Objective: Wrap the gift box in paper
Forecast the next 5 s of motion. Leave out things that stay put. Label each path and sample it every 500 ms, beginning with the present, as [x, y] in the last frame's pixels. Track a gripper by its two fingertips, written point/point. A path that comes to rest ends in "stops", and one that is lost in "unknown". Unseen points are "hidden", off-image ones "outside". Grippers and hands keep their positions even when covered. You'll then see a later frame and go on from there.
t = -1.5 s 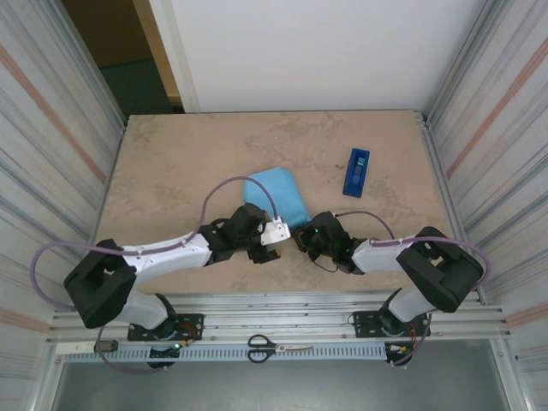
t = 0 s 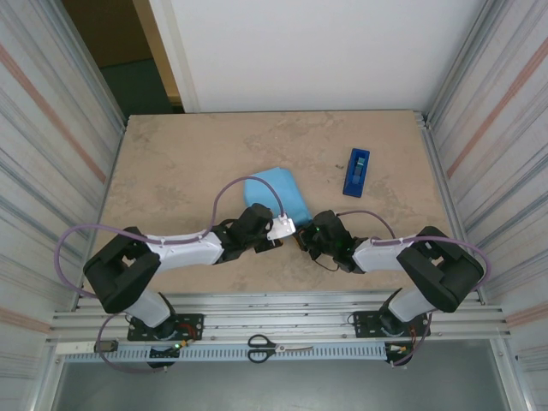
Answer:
robot's right gripper: [292, 233]/[292, 233] [309, 227]/[309, 227] [356, 208]/[357, 209] [314, 217]/[315, 218] [303, 235]/[303, 236] [297, 225]/[298, 226] [298, 224]/[298, 225] [318, 214]/[319, 215] [366, 176]/[369, 181] [358, 174]/[362, 179] [356, 173]/[358, 176]

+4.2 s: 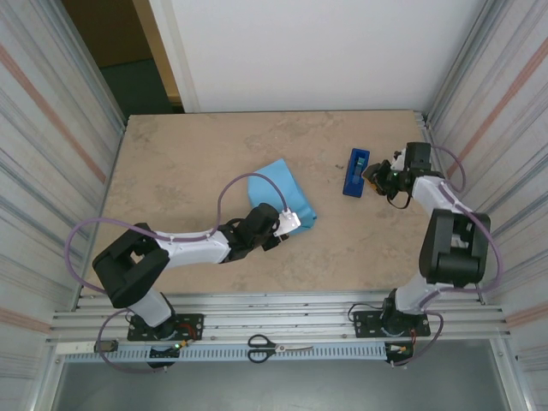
robot's right gripper: [363, 175]/[367, 181] [358, 173]/[361, 178] [356, 172]/[358, 176] [356, 172]/[357, 175] [357, 174]/[357, 174] [357, 172]/[357, 172] [358, 169]/[358, 169] [353, 194]/[353, 194] [352, 202]/[352, 202] [357, 200]/[357, 201] [357, 201]/[358, 201]

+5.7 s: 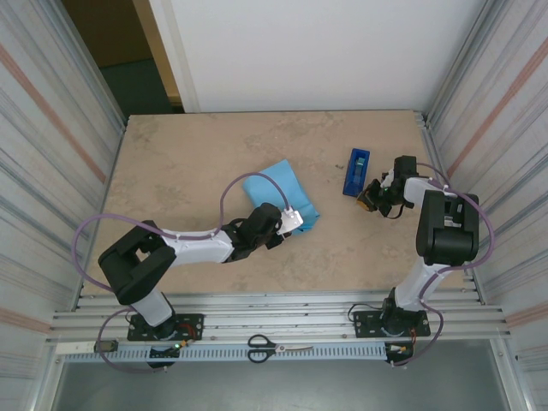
robot's right gripper: [358, 202]/[359, 202] [359, 209]/[360, 209] [345, 202]/[345, 203] [313, 228]/[313, 228] [297, 230]/[297, 230] [296, 232]/[296, 232] [295, 232]/[296, 232] [295, 227]/[297, 228] [294, 225]/[299, 228] [293, 220]/[300, 225] [294, 217]/[305, 226]

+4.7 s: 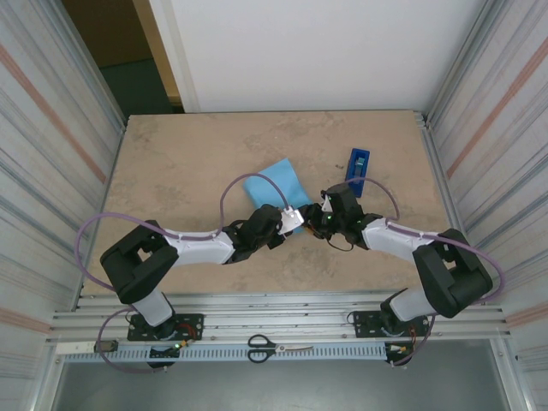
robot's right gripper: [293, 217]/[302, 224] [294, 217]/[308, 228] [304, 209]/[315, 218] [303, 229]/[303, 229] [296, 221]/[296, 221] [309, 225]/[309, 226] [301, 218]/[301, 218] [311, 220]/[312, 221] [318, 215]/[325, 220] [313, 214]/[322, 221] [307, 228]/[307, 228]

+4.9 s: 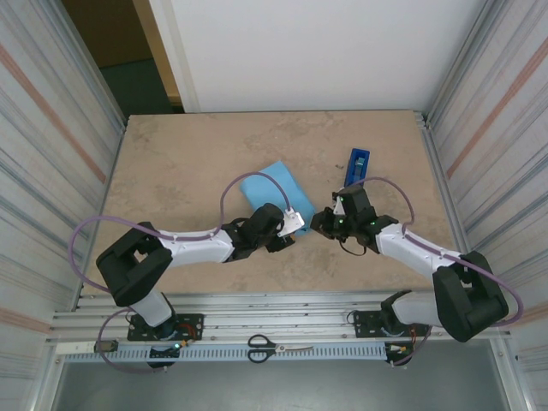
robot's left gripper: [280, 216]/[290, 235] [280, 216]/[290, 234] [277, 214]/[287, 233] [274, 218]/[286, 240] [256, 203]/[277, 228] [238, 210]/[260, 222] [260, 194]/[266, 197] [273, 206]/[278, 210] stops
robot's right gripper: [310, 224]/[312, 225] [296, 232]/[297, 232] [293, 226]/[293, 226] [293, 218]/[293, 218] [299, 217]/[301, 218] [310, 221]/[312, 223] [301, 242]/[301, 243] [290, 230]/[291, 230] [287, 226]/[287, 227] stops

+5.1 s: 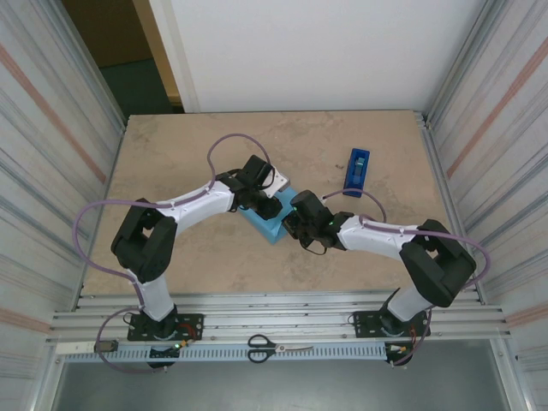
gift box wrapped in light blue paper: [269, 205] [270, 206] [270, 207] [266, 209] [263, 212] [260, 213] [260, 210] [260, 207] [264, 205] [268, 210] [267, 222]
robot's left gripper: [273, 207]/[278, 211] [273, 207]/[278, 210] [270, 197]/[284, 207] [219, 199]/[244, 196] [223, 215]/[241, 204] [224, 210]/[242, 198] [235, 211]/[250, 200] [239, 200]/[252, 191] [241, 192]/[254, 184] [244, 197]/[257, 191] [241, 209]/[256, 208]
robot's right gripper: [286, 224]/[287, 224] [304, 237]/[305, 237] [316, 215]/[326, 222] [292, 184]/[309, 191] [278, 206]/[291, 214] [276, 192]/[294, 202] [270, 199]/[286, 210] [271, 193]/[285, 203] [274, 186]/[289, 195] [278, 192]/[294, 196] [274, 213]/[292, 210]

